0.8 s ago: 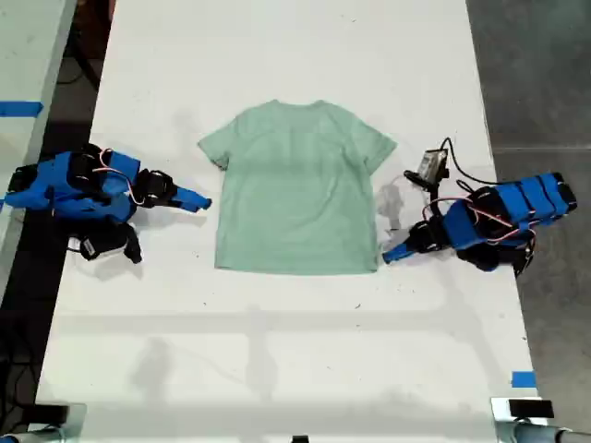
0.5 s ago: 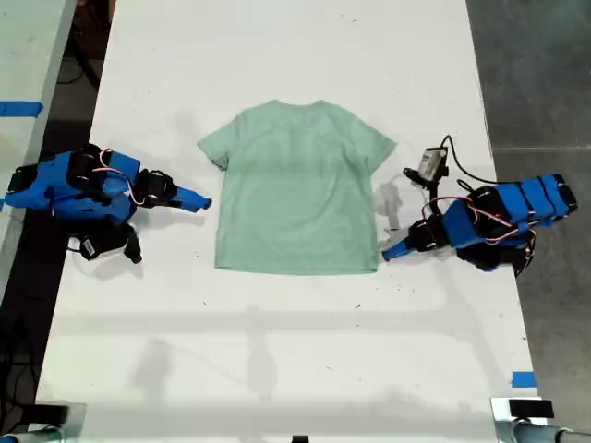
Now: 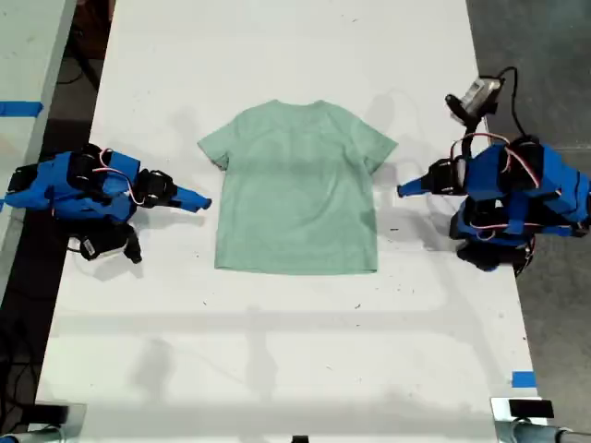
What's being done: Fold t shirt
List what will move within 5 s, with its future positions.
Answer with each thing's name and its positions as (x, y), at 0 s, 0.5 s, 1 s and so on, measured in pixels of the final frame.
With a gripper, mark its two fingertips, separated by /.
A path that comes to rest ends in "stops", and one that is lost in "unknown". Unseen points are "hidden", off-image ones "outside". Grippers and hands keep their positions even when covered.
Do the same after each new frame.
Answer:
robot's right gripper: (403, 194)/(399, 194) (403, 134)/(389, 133) (406, 149)/(392, 148) (402, 148)/(389, 147) (397, 145)/(394, 145) (389, 130)/(387, 130) (334, 130)/(333, 130) (317, 163)/(311, 165) (320, 143)/(310, 145) (379, 119)/(370, 118) (400, 186)/(396, 185)

